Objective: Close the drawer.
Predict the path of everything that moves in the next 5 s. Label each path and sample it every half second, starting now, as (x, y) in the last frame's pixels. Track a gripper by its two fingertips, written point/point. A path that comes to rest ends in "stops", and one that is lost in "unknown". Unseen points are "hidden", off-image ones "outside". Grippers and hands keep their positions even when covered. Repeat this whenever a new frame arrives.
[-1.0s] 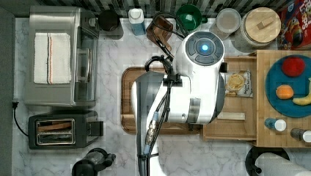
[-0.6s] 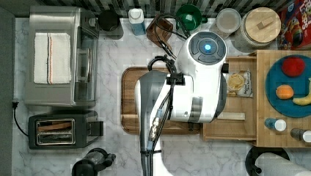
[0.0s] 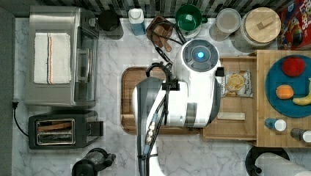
wooden drawer with black handle: (230, 98) (230, 98) (230, 98) (230, 98) (231, 98) (231, 98) (235, 98) (243, 98) (260, 98) (267, 98) (275, 98)
bag of potato chips: (231, 84) (231, 84) (231, 84) (231, 84) (232, 84) (232, 84) (235, 84) (243, 84) hidden hidden hidden
pale wooden block: (231, 116) (231, 116) (231, 116) (231, 116) (231, 116) (231, 116) (234, 116) (242, 116) hidden hidden hidden
gripper: (185, 88)/(175, 80) (178, 92)/(157, 82) (160, 89)/(151, 88) (162, 83)/(158, 83) (171, 88)/(168, 88) (184, 90)/(181, 90) (192, 91)/(188, 91) (200, 87)/(197, 88) (218, 86)/(215, 87) (241, 88)/(237, 88) (243, 87)/(240, 88)

